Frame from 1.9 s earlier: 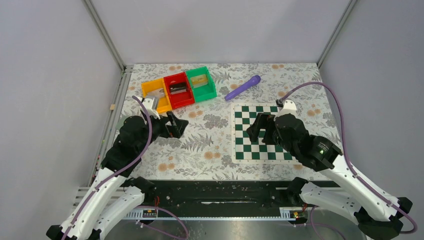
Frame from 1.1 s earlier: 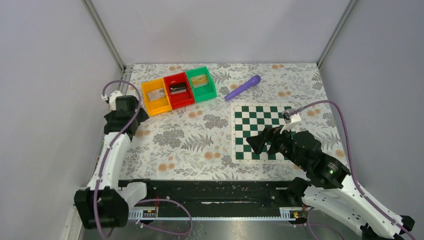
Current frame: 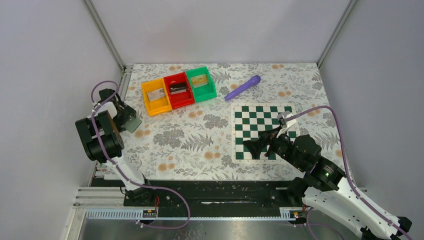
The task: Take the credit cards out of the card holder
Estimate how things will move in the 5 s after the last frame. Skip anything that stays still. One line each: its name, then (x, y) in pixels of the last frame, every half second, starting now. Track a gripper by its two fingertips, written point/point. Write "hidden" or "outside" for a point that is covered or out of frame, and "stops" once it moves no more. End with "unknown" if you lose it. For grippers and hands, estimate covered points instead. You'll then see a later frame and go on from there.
green card holder: (131, 123) (132, 123) (132, 122) (131, 122) (131, 122) (133, 123) (139, 125) (144, 125) (144, 125) (146, 126) (164, 130)
robot's left gripper: (125, 129)/(134, 117) (130, 132)/(137, 122) (139, 141)/(145, 131) (122, 122)/(130, 110) (118, 112)/(124, 103) (122, 114)/(127, 108) (128, 125)/(133, 119) (142, 139)/(146, 133) (130, 117)/(134, 109) (138, 122)/(141, 116) (156, 131)/(160, 125)
robot's right gripper: (243, 141)/(258, 133) (245, 140)/(259, 133) (258, 139)/(271, 136) (261, 141)/(274, 137) (262, 139)/(276, 135) (262, 139)/(276, 135) (270, 141)/(283, 137) (273, 142)/(286, 139) (275, 143)/(286, 141) (274, 143)/(285, 141) (277, 140)/(288, 139)

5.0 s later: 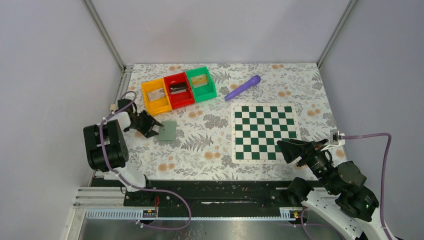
green card holder: (166, 131) (177, 132) (178, 131) (179, 131) (185, 130) (188, 129) (192, 129) (196, 132) stops
robot's left gripper: (159, 132)/(163, 126) (187, 143)/(192, 138) (161, 126)/(167, 120) (166, 131)/(172, 125) (190, 146)/(195, 142) (178, 120)/(186, 116) (182, 127)/(189, 124) (190, 141)/(196, 137) (179, 133)/(184, 128) (185, 130)/(189, 125) (187, 129)/(190, 125)
robot's right gripper: (278, 140)/(289, 138) (273, 141)/(284, 141) (257, 143)/(268, 143) (256, 142)/(266, 142) (255, 141)/(265, 141) (247, 141)/(256, 142) (248, 143)/(257, 143) (242, 140)/(252, 141) (211, 127)/(221, 126) (197, 131)/(206, 129) (197, 132)/(205, 130)

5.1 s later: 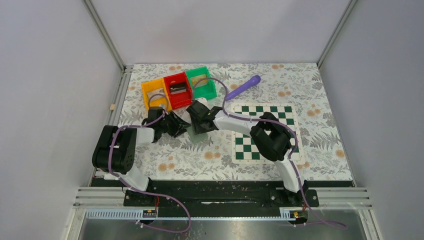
green card holder: (197, 133) (197, 133) (203, 140) (203, 141) (204, 143) (205, 145) (206, 148) (208, 148) (209, 147) (208, 145) (206, 143)
robot's left gripper: (187, 129)/(190, 125) (189, 130)/(193, 126) (194, 139)/(197, 135) (183, 138)/(187, 134) (183, 140)/(187, 136) (191, 143)/(195, 139) (196, 145)/(201, 141) (201, 147)/(202, 147) (201, 146)/(203, 145) (190, 143)/(201, 138) (195, 147)/(207, 143)
robot's right gripper: (197, 132)/(205, 130) (202, 133)/(203, 132) (207, 141)/(211, 140) (203, 136)/(208, 135) (204, 138)/(208, 137) (210, 140)/(210, 140) (209, 141)/(209, 141) (210, 141)/(210, 141) (218, 137)/(218, 137) (215, 138)/(215, 138) (212, 134)/(212, 134)

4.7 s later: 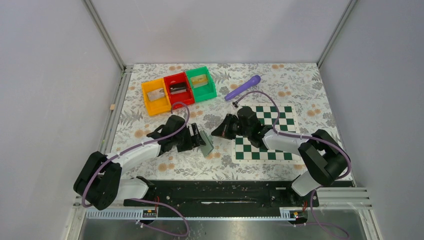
robot's left gripper: (193, 147)/(205, 143) (194, 145)/(206, 140) (191, 142)/(203, 138) (187, 143)/(196, 139) (181, 144)/(189, 141) (188, 145)/(195, 142) (185, 146)/(194, 142) (190, 143)/(198, 140) (200, 142)/(206, 139) (205, 144)/(212, 141) (209, 141)/(216, 138)
robot's right gripper: (212, 133)/(212, 133) (212, 134)/(212, 134) (213, 134)/(213, 134) (219, 141)/(219, 141) (223, 146)/(223, 146) (222, 142)/(222, 142) (222, 142)/(222, 142) (222, 142)/(222, 142) (221, 141)/(223, 142) (220, 132)/(224, 133) (221, 130)/(226, 131)

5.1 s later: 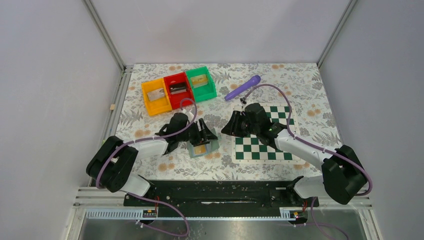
green card holder: (203, 145) (203, 145) (203, 145) (203, 145) (204, 145) (204, 145) (204, 145) (207, 145) (210, 145) stops
orange credit card: (199, 146) (199, 146) (199, 146) (199, 146) (199, 146) (199, 146) (199, 145) (202, 145) (206, 145) stops
robot's left gripper: (210, 141)/(217, 138) (215, 133)/(222, 130) (215, 137)/(222, 133) (199, 123)/(207, 119) (188, 143)/(193, 141) (187, 147)/(190, 146) (188, 146)/(191, 145) (189, 145)/(192, 144) (189, 144)/(192, 143) (190, 147)/(195, 145) (194, 143)/(198, 141)
robot's right gripper: (222, 131)/(226, 131) (222, 138)/(224, 138) (210, 146)/(211, 146) (212, 148)/(213, 148) (203, 141)/(206, 141) (204, 144)/(206, 145) (202, 144)/(204, 145) (206, 145)/(206, 145) (212, 144)/(212, 144) (213, 145)/(213, 145) (210, 142)/(210, 142)

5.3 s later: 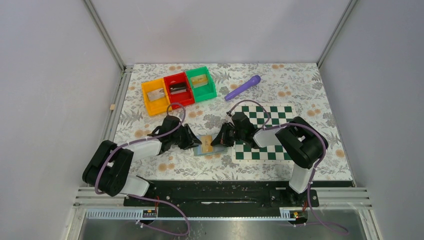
orange credit card: (207, 144) (213, 142) (217, 141) (217, 139) (216, 135) (216, 130) (216, 128) (218, 136) (219, 142) (219, 138) (219, 134)
robot's left gripper: (198, 144)/(201, 143) (199, 142)/(201, 141) (197, 143)/(200, 141) (194, 143)/(201, 139) (202, 140)/(208, 136) (210, 135)/(214, 131) (214, 135)/(214, 135) (213, 143)/(213, 143) (214, 148)/(214, 148) (212, 146)/(215, 144) (211, 133)/(212, 130)
robot's right gripper: (211, 144)/(211, 144) (217, 141)/(217, 141) (221, 141)/(221, 141) (222, 138)/(222, 138) (220, 135)/(220, 135) (220, 127)/(220, 127) (225, 130)/(227, 131) (229, 131)/(233, 130) (225, 136)/(228, 135) (222, 135)/(222, 135) (223, 126)/(223, 126)

